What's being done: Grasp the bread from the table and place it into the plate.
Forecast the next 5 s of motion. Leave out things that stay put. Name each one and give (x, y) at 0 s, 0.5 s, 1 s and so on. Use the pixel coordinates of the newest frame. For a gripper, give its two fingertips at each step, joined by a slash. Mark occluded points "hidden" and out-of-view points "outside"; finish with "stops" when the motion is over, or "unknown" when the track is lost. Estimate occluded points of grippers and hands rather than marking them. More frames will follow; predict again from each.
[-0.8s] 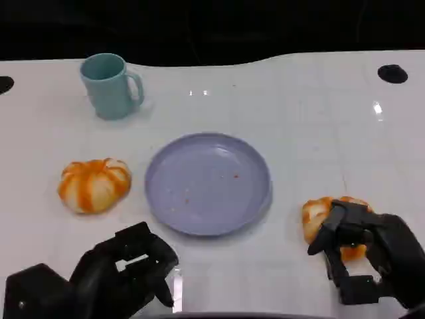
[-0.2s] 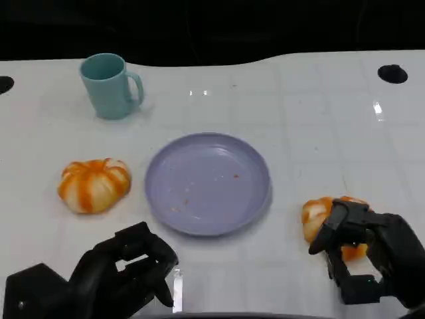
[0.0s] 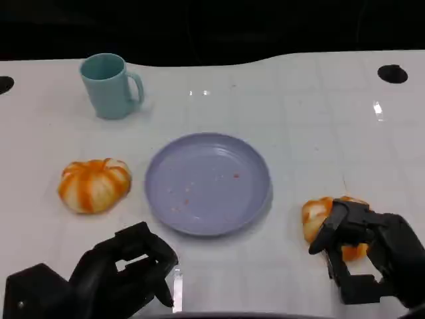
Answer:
orange striped bread roll: (339, 228) (339, 228) (339, 228) (339, 228) (339, 228) (339, 228) (337, 227) (331, 221) (328, 198) (315, 164) (279, 143)
left black gripper: (172, 265)/(171, 306) (172, 265)/(171, 306) (172, 265)/(171, 306) (177, 266)/(176, 307) (182, 265)/(182, 305) (184, 264)/(184, 305) (185, 264)/(184, 305) (184, 265)/(184, 306) (185, 263)/(185, 304) (184, 259)/(185, 299) (184, 259)/(185, 299)
right black gripper: (328, 246)/(310, 253) (318, 240)/(300, 225) (327, 263)/(304, 183) (350, 273)/(307, 181) (360, 267)/(312, 187) (348, 264)/(307, 197) (337, 259)/(301, 202) (329, 249)/(297, 201) (320, 224)/(298, 186) (306, 192)/(290, 156) (271, 174)/(255, 138)

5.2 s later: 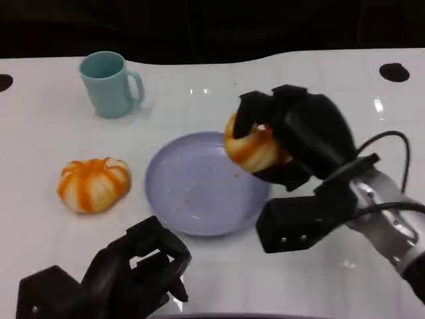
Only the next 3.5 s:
orange striped bread roll: (259, 141) (235, 160) (210, 180) (191, 195) stops
left black gripper: (185, 260)/(186, 301) (188, 262)/(189, 303) (190, 265)/(192, 305) (193, 267)/(194, 306) (191, 264)/(192, 304) (189, 262)/(190, 302) (182, 261)/(183, 301) (178, 261)/(179, 300)
right black gripper: (252, 173)/(236, 136) (240, 184)/(218, 138) (227, 196)/(201, 139) (225, 209)/(195, 141) (260, 238)/(230, 172) (292, 239)/(271, 226) (316, 253)/(296, 254) (331, 261)/(311, 270)

